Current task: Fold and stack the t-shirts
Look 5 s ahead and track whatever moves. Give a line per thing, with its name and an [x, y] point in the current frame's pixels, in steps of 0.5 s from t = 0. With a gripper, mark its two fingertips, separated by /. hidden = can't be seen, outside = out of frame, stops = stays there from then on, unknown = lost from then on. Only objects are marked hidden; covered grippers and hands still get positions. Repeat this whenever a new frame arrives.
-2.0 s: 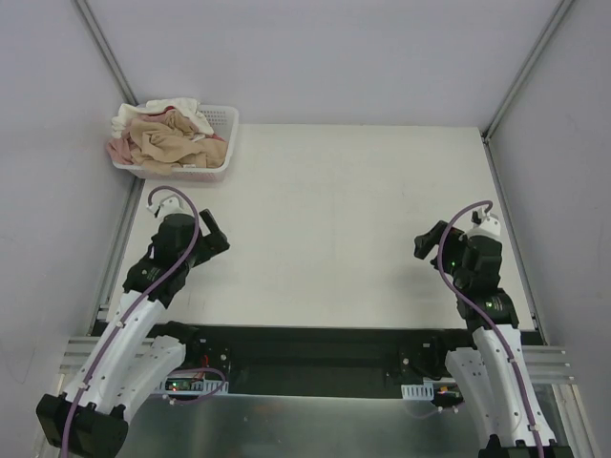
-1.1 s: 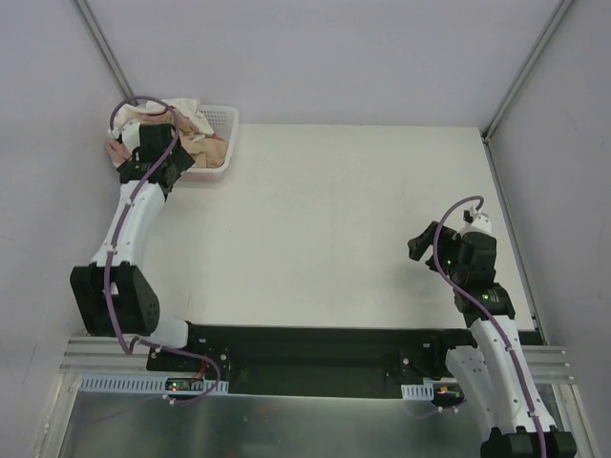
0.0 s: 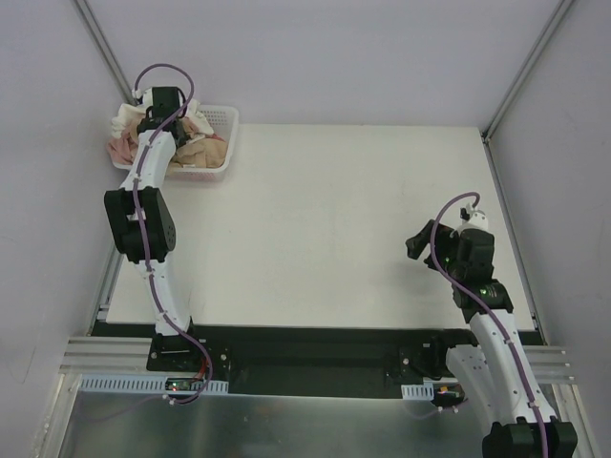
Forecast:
tan t-shirt: [176, 144] [184, 147] [202, 128] [270, 157] [400, 223] [357, 248] [333, 252] [333, 252] [333, 251] [339, 233] [327, 228]
robot's left gripper: [172, 145]/[173, 144] [176, 105]/[177, 105] [170, 49]/[171, 48] [274, 63]/[275, 63] [414, 147]/[414, 148] [288, 225]/[289, 225] [253, 261]/[254, 261] [253, 261]/[254, 261] [253, 253]/[254, 253] [237, 191]/[238, 191] [177, 169]/[178, 169]
robot's right gripper: [408, 241]/[436, 251] [410, 241]/[438, 251] [411, 240]/[439, 250] [413, 242]/[442, 253] [432, 244]/[462, 259] [425, 245]/[455, 259] [399, 240]/[429, 251] [392, 249]/[419, 263] [403, 243]/[403, 243] [455, 187]/[455, 187] [503, 178]/[503, 178]

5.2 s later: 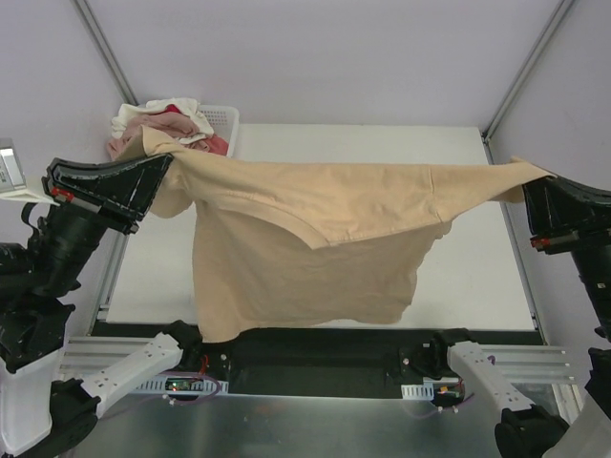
tan t-shirt: [313, 231] [332, 176] [347, 146] [349, 163] [336, 231] [335, 235] [334, 235] [354, 229] [367, 233] stops
robot's left gripper: [169, 148]/[170, 149] [232, 62]/[233, 62] [245, 5]/[247, 5] [251, 199]/[252, 199] [231, 265]/[255, 257] [229, 253]/[260, 242] [248, 276]/[280, 268] [290, 208]/[319, 203] [318, 180]/[343, 174] [285, 193]/[317, 189] [253, 254]/[284, 246]
robot's right gripper: [524, 161]/[524, 161] [484, 72]/[484, 72] [510, 13]/[510, 13] [457, 190]/[457, 191] [414, 290]/[424, 294] [414, 257]/[448, 269] [371, 223]/[400, 231] [364, 252]/[392, 259] [348, 263]/[378, 266] [395, 262]/[428, 271] [404, 276]/[437, 284]

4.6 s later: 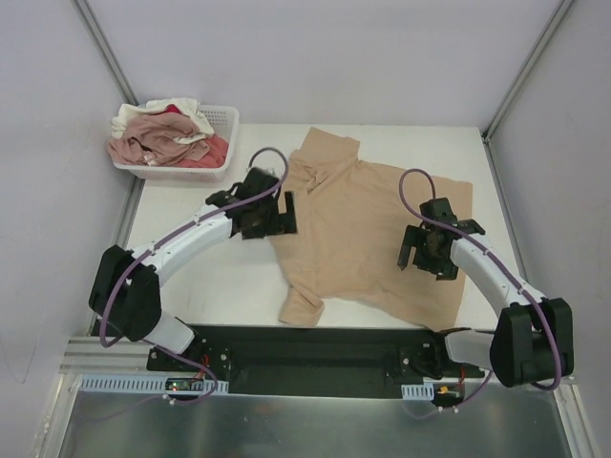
tan t-shirt: [368, 234] [368, 234] [363, 232] [353, 230] [350, 230] stops
robot's left gripper: [263, 234]/[296, 229] [262, 252]/[289, 243] [274, 251]/[275, 250] [230, 244]/[236, 242] [239, 240]/[269, 231] [268, 289]/[301, 288] [273, 287]/[282, 287] [247, 292]/[250, 291] [205, 317]/[239, 303] [260, 213]/[294, 207] [268, 191]/[296, 184]
robot's right gripper: [403, 268]/[436, 277] [404, 277]/[436, 285] [409, 278]/[441, 287] [412, 278]/[444, 286] [408, 268]/[441, 274] [408, 278]/[441, 284] [408, 278]/[441, 284] [409, 281]/[442, 286] [409, 278]/[442, 284] [418, 239]/[450, 251] [419, 212]/[448, 222]

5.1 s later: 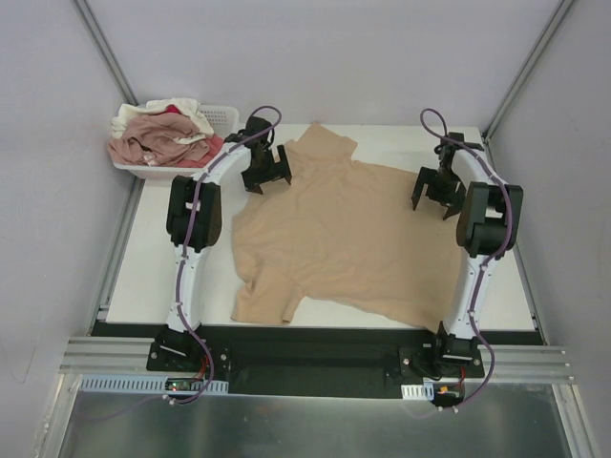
robot's left gripper: [264, 192]/[291, 183] [253, 192]/[279, 181] [253, 196]/[280, 184] [252, 159]/[283, 148] [242, 276]/[277, 271] [243, 325]/[267, 318] [258, 321]/[259, 321] [263, 315]/[263, 315] [264, 314]/[265, 314] [265, 317]/[265, 316] [267, 329]/[268, 328]
robot's right gripper: [417, 209]/[445, 218] [412, 192]/[439, 199] [418, 191]/[444, 200] [434, 176]/[463, 187] [439, 253]/[467, 274] [444, 282]/[468, 310] [442, 291]/[459, 323] [440, 293]/[453, 319] [444, 301]/[451, 316] [446, 304]/[448, 309] [448, 307]/[448, 307]

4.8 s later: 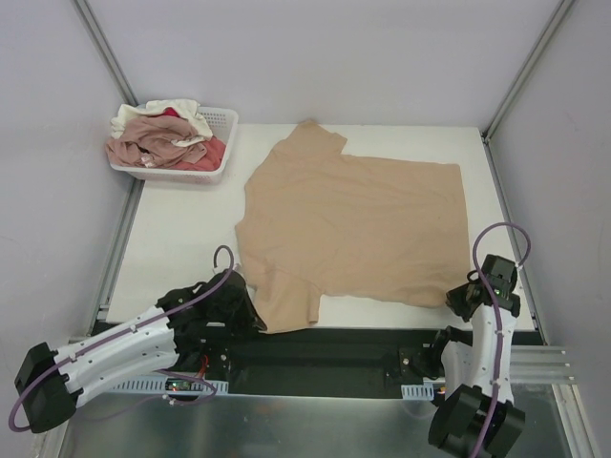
tan t-shirt: [346, 227] [347, 227] [349, 221] [349, 211] [349, 203] stops
robot's left gripper: [265, 327]/[266, 326] [269, 327]/[269, 327] [284, 262]/[285, 261] [283, 212]/[284, 212] [282, 193]/[283, 192] [286, 187]/[287, 186] [260, 180]/[289, 169] [260, 226]/[288, 215] [256, 232]/[281, 218] stops
robot's right gripper: [449, 303]/[449, 303] [449, 307]/[449, 307] [454, 287]/[454, 287] [456, 256]/[456, 256] [456, 235]/[456, 235] [451, 222]/[452, 223] [442, 205]/[466, 226] [334, 211]/[359, 201] [293, 209]/[310, 195] [293, 211]/[304, 204] [300, 204]/[300, 204]

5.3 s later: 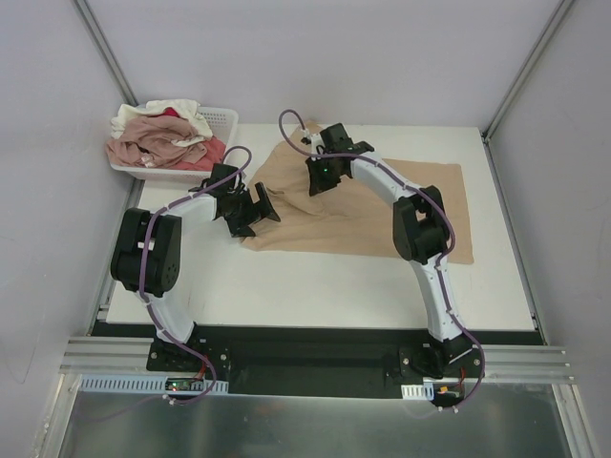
tan t-shirt: [349, 199] [349, 199] [349, 199] [349, 199] [342, 215] [331, 246] [325, 257] stops
robot's left gripper: [256, 233]/[280, 219] [256, 232]/[280, 219] [259, 221]/[284, 209] [280, 222]/[305, 212] [268, 241]/[294, 232] [250, 288]/[275, 274] [244, 248]/[273, 236] [250, 168]/[281, 163] [250, 165]/[278, 164] [257, 171]/[283, 170] [268, 172]/[277, 171]
robot's right gripper: [312, 194]/[312, 194] [324, 186]/[329, 184] [346, 184]/[376, 181] [381, 229]/[410, 234] [368, 251]/[398, 256] [362, 288]/[393, 293] [364, 255]/[396, 261] [410, 210]/[440, 225] [412, 226]/[442, 240] stops

